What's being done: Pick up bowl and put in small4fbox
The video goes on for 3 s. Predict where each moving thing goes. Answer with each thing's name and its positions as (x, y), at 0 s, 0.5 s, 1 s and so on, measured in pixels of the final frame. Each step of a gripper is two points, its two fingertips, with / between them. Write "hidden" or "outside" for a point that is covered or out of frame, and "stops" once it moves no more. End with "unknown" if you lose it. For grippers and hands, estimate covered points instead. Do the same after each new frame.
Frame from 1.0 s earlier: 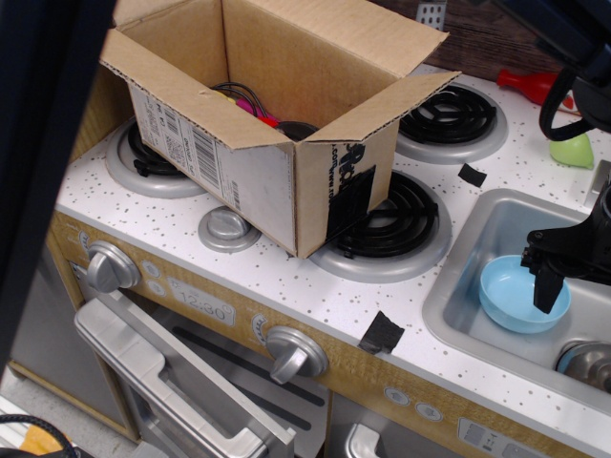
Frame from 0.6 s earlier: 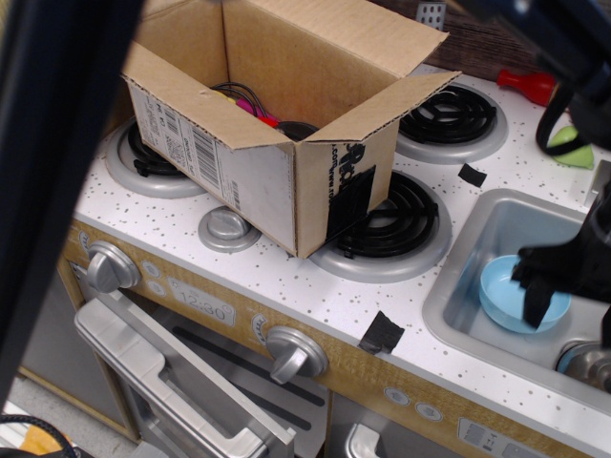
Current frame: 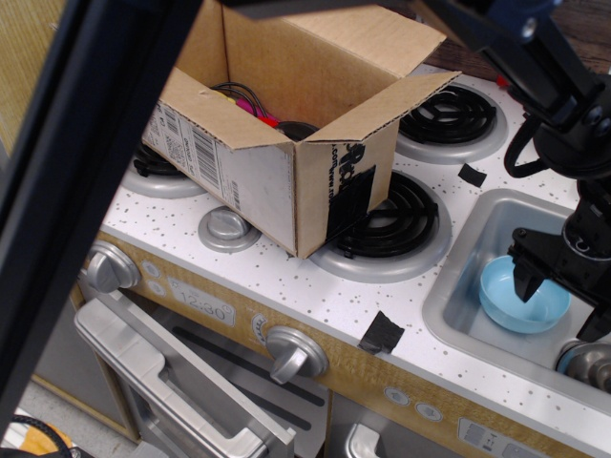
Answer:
light blue bowl: (524, 294) (517, 297) (510, 301) (534, 290) (609, 151) (568, 25) hidden
black robot gripper: (524, 302)/(583, 341) (526, 313)/(564, 343) (528, 324)/(545, 345) (547, 340)/(562, 360) outside outside outside

